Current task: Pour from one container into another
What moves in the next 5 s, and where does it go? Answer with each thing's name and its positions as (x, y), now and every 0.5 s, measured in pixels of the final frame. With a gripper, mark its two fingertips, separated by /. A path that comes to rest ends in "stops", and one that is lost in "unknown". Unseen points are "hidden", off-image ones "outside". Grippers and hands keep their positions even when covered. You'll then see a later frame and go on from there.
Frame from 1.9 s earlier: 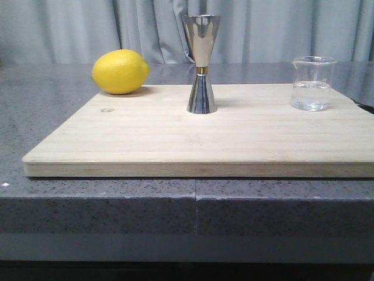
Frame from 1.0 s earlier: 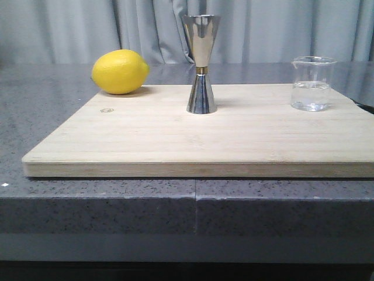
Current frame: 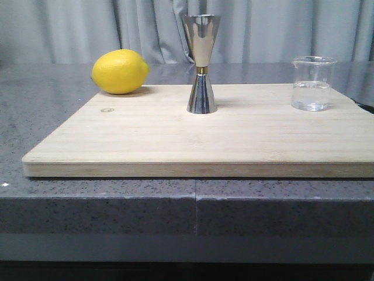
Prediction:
robot's left gripper: outside outside outside outside (59, 6)/(95, 7) (151, 57)/(180, 65) (182, 57)/(208, 63) (203, 66)/(226, 71) (206, 68)/(224, 71) (207, 68)/(221, 71) (207, 70)/(221, 73)

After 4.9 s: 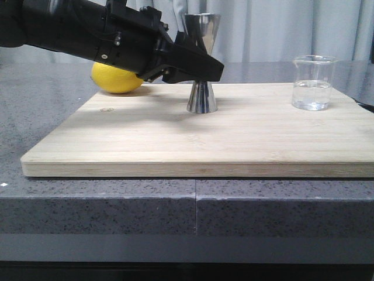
steel double jigger: (202, 64) (201, 63) (204, 55) (208, 46) (212, 41) (214, 44) (215, 45) (215, 45) (215, 46) stops
robot's left gripper: (207, 70)/(221, 73) (210, 76)/(218, 78) (213, 75)/(220, 76) (223, 66)/(228, 66) (223, 53)/(229, 53) (227, 57)/(232, 57) (227, 57)/(232, 57) (227, 57)/(232, 57) (227, 57)/(233, 57) (227, 60)/(232, 61) (227, 60)/(232, 61)
robot's right gripper: outside outside (366, 63)/outside (322, 79)/(364, 75) (301, 76)/(340, 72) (286, 79)/(323, 74) (302, 79)/(335, 75) (301, 83)/(330, 79) (297, 78)/(326, 75) (294, 74)/(322, 71) (294, 76)/(322, 73)

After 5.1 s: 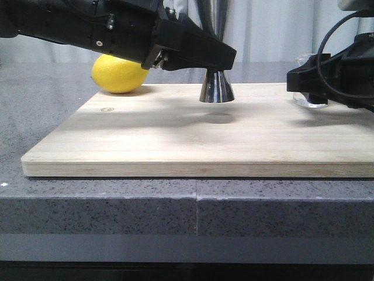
steel double jigger: (215, 49) (215, 49) (215, 49) (215, 49) (216, 50) (217, 51) (219, 52) (221, 53) stops
small glass beaker: (313, 81) (313, 81) (312, 81) (313, 67) (316, 28) (316, 1) hidden hidden hidden hidden hidden
robot's left gripper: (227, 60)/(232, 61) (227, 60)/(232, 61) (227, 60)/(232, 60) (227, 60)/(232, 60) (227, 62)/(232, 62) (227, 63)/(232, 64) (230, 62)/(234, 62) (233, 65)/(236, 66) stops
robot's right gripper: (295, 77)/(321, 74) (295, 77)/(321, 74) (295, 77)/(320, 74) (296, 71)/(322, 68) (297, 15)/(324, 10) outside outside outside outside outside outside

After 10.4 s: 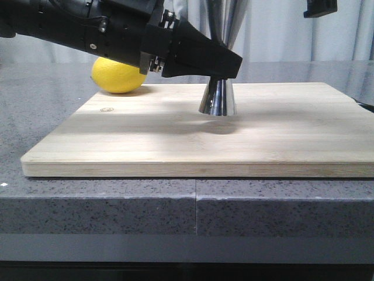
steel double jigger: (222, 57) (222, 58) (222, 58) (223, 58) (223, 59) (223, 59) (223, 59) (223, 59) (217, 53) (204, 44) (197, 52)
small glass beaker: hidden hidden hidden hidden (303, 61) (301, 71) (300, 74) stops
robot's left gripper: (234, 68)/(237, 68) (234, 67)/(237, 68) (234, 68)/(237, 69) (235, 69)/(238, 70) (235, 69)/(238, 70) (235, 69)/(238, 70) (235, 69)/(238, 70) (235, 70)/(237, 71) (233, 67)/(236, 68) (213, 48)/(216, 49) (207, 65)/(211, 67)
robot's right gripper: outside outside outside (298, 2)/outside (288, 58)/(310, 53) (284, 72)/(305, 68) (284, 72)/(305, 68) (278, 66)/(310, 61) (290, 7)/(326, 3) outside outside

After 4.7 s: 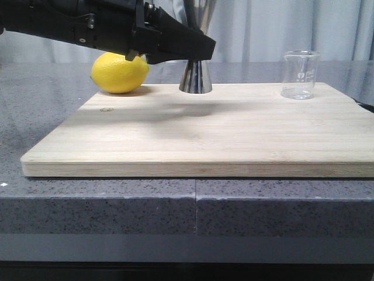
steel double jigger: (198, 41) (196, 60) (181, 57) (182, 64) stops
robot's left gripper: (209, 48)/(212, 50) (206, 68)/(209, 70) (192, 67)/(195, 69) (192, 74)/(195, 76) (192, 74)/(195, 76) (189, 73)/(198, 78) (176, 73)/(184, 77) (145, 56)/(149, 57) outside outside outside

